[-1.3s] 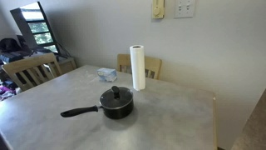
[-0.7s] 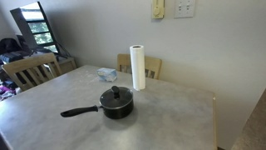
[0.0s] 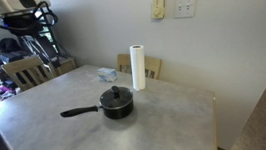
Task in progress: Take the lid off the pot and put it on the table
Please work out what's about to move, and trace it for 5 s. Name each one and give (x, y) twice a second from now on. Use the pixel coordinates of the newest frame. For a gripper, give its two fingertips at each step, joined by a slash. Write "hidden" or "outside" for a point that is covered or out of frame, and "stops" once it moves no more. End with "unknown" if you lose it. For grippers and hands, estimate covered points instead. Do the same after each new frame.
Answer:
glass lid with black knob: (116, 97) (116, 97) (116, 97) (116, 97) (116, 97) (116, 97) (116, 97) (116, 97) (116, 97) (116, 97) (117, 89)
black two-finger robot gripper: (46, 63)/(57, 67) (65, 67)/(79, 70) (83, 70)/(101, 74) (94, 73)/(113, 75) (94, 76)/(116, 75) (95, 77)/(117, 76) (102, 83)/(122, 79) (104, 90)/(123, 84) (107, 96)/(125, 90) (113, 96)/(124, 92) (113, 88)/(121, 85)

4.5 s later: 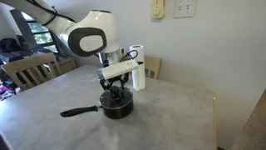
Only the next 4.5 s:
glass lid with black knob: (116, 97) (117, 89) (117, 81) (94, 82) (77, 85) (78, 93) (75, 97) (72, 102) (71, 104) (71, 104)
black two-finger robot gripper: (113, 96)/(123, 92) (113, 87)/(121, 84) (113, 78)/(118, 76) (90, 79)/(96, 77) (73, 82)/(79, 80) (74, 90)/(79, 88) (72, 94)/(77, 92) (69, 99)/(74, 96) (66, 97)/(75, 95) (62, 91)/(78, 88)

